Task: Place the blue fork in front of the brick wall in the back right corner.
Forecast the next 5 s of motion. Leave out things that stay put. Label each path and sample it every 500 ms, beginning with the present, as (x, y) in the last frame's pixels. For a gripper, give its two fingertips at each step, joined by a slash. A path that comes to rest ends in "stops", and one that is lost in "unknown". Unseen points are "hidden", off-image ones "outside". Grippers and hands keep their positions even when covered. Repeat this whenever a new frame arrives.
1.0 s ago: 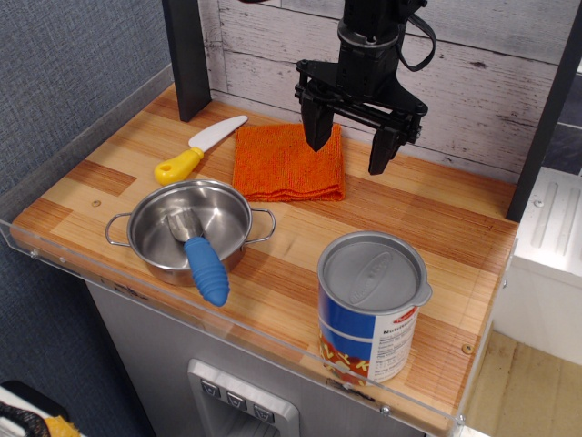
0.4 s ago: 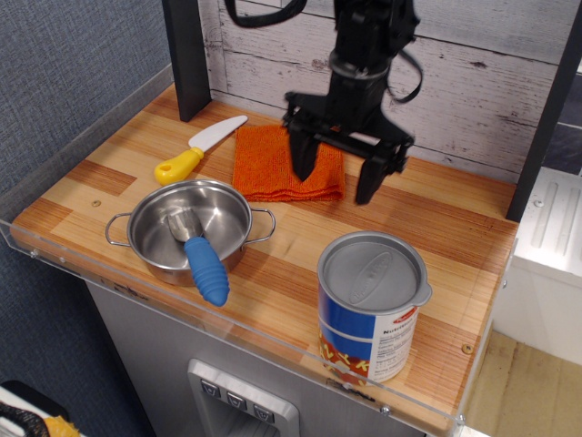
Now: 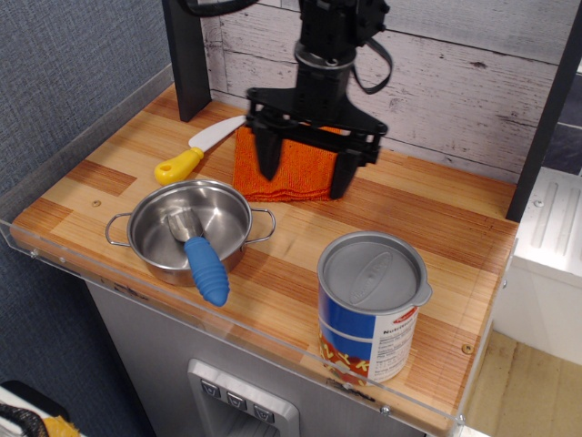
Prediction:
blue-handled fork: (198, 257) (198, 257) (198, 257) (198, 257) (198, 257) (198, 257) (201, 255) (206, 233) (252, 193) (381, 170) (451, 176)
black robot gripper: (268, 178)/(336, 198) (204, 219)/(286, 223) (155, 259)/(243, 245) (160, 291)/(240, 271) (174, 299)/(249, 275) (182, 305)/(244, 289) (191, 301)/(235, 291) (194, 279)/(239, 269) (237, 238)/(287, 229) (356, 205)/(403, 209) (420, 211)/(464, 221)

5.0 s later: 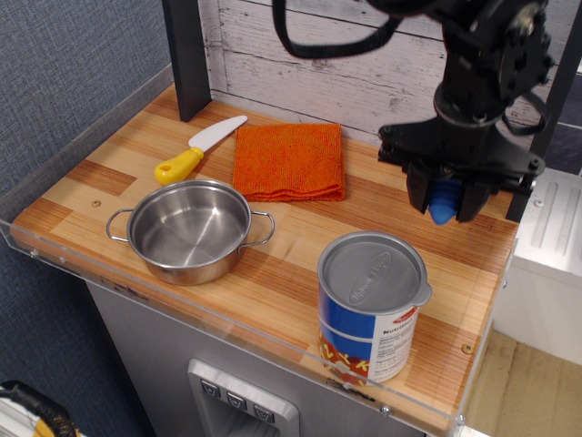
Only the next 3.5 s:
blue-handled fork: (451, 176) (456, 199) (457, 218) stops
black robot gripper: (420, 211)/(464, 221) (425, 234)/(467, 245) (425, 251)/(466, 264) (424, 255)/(469, 268) (416, 257)/(467, 271) (404, 251)/(472, 278) (405, 209)/(478, 229) (365, 153)/(442, 172)

